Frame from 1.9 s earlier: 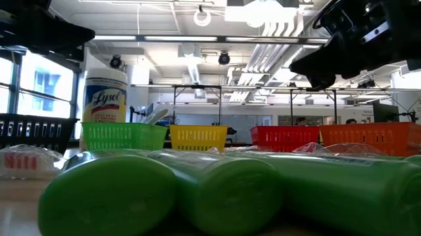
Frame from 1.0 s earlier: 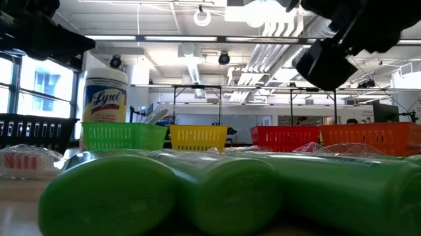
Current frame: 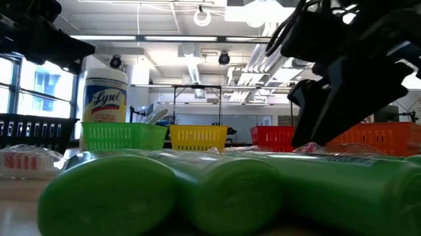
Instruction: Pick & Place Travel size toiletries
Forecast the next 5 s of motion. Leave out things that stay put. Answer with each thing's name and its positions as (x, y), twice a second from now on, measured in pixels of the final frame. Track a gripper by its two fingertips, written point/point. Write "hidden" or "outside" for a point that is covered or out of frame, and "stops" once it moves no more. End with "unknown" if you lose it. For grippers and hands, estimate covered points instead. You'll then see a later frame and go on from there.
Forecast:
plastic-wrapped hairbrush: (342, 155) (342, 155) (331, 138) (311, 110) (300, 93) hidden (361, 5) (361, 17) (362, 22) (363, 27) (364, 47)
robot's left gripper: (94, 51)/(94, 51) (93, 56)/(93, 56) (93, 58)/(93, 58) (93, 58)/(93, 58) (93, 59)/(93, 59) (93, 59)/(93, 59) (93, 59)/(93, 59) (96, 60)/(96, 60) (96, 59)/(96, 59) (97, 57)/(97, 57) (97, 56)/(97, 56)
robot's right gripper: (315, 141)/(297, 145) (319, 144)/(303, 147) (314, 166)/(299, 166) (296, 153)/(296, 153) (265, 1)/(265, 1) outside outside outside (357, 4)/(357, 4) (357, 8)/(357, 8) (344, 13)/(344, 13)

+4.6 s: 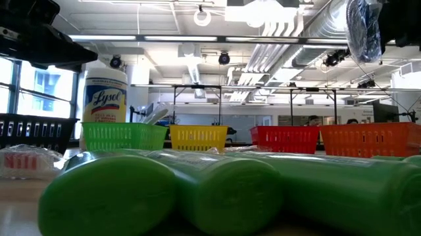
plastic-wrapped hairbrush: (364, 28) (365, 51) (365, 75) (366, 97) (367, 118) (368, 140) hidden hidden hidden hidden hidden
robot's right gripper: (356, 11)/(356, 11) (341, 15)/(341, 15) (348, 54)/(348, 54) (345, 92)/(345, 92) (349, 120)/(348, 120) (350, 124)/(349, 124) (343, 119)/(336, 115) (301, 69)/(300, 71) (296, 129)/(292, 133) (283, 160)/(278, 162) (271, 138)/(268, 138)

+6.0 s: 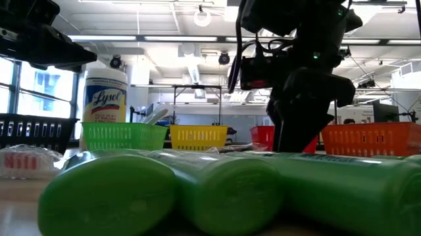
black comb in clear wrapper: (267, 152) (267, 115) (267, 79) (274, 28) (326, 23) (336, 25) (346, 26) (350, 27) (344, 36) (320, 51) (289, 65)
robot's right gripper: (285, 178)/(280, 173) (284, 173)/(283, 173) (265, 90)/(265, 91) (265, 29)/(265, 29) (314, 8)/(313, 9) (339, 22)/(338, 23) (345, 29)/(345, 30) (345, 28)/(344, 29) (338, 36)/(338, 37) (313, 35)/(313, 35) (273, 56)/(273, 56)

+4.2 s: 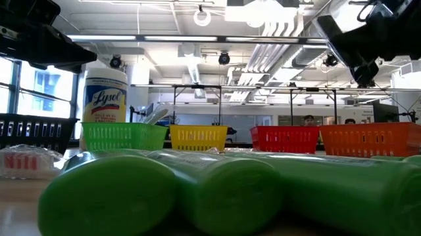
black comb in clear wrapper: (339, 43) (308, 57) (276, 71) (274, 89) (279, 108) (284, 127) (286, 134) (286, 139) (287, 143) hidden hidden
robot's right gripper: (330, 41)/(329, 41) (297, 39)/(297, 40) (264, 71)/(265, 71) (280, 109)/(281, 110) (284, 129)/(285, 129) (282, 136)/(282, 136) (281, 136)/(281, 136) (280, 151)/(281, 151) (271, 143)/(278, 145) (253, 69)/(256, 76) outside

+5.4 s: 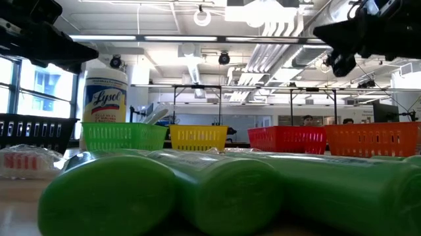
green shampoo bottle: (217, 187) (217, 187) (217, 187) (217, 187) (217, 187) (217, 187) (217, 187) (217, 187) (221, 188) (225, 189) (229, 190)
robot's left gripper: (98, 54)/(98, 54) (99, 51)/(99, 51) (95, 49)/(95, 49) (95, 48)/(95, 48) (97, 29)/(97, 29) (122, 22)/(122, 22) (163, 19)/(153, 11) (170, 30)/outside (178, 86)/(97, 66) (154, 165)/(67, 170) (148, 205)/(65, 224)
robot's right gripper: (314, 30)/(314, 31) (316, 36)/(316, 36) (323, 21)/(323, 21) (328, 23)/(328, 23) (329, 24)/(329, 24) (332, 22)/(332, 22) (327, 26)/(327, 26) (325, 28)/(325, 28) (324, 32)/(324, 32) stops

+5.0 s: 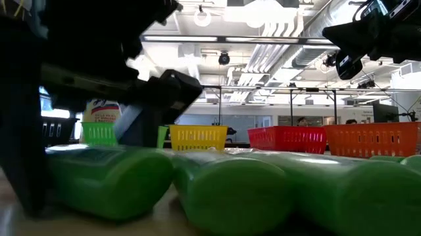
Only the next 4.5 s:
green shampoo bottle: (105, 180) (74, 120) (43, 60) (12, 0) (19, 8) (26, 10) hidden hidden (162, 25) (190, 81)
robot's left gripper: (148, 205)/(65, 224) (121, 218)/(52, 233) (80, 63)/(24, 49) outside outside outside outside outside (174, 38)/(169, 39) (200, 91)/(194, 94)

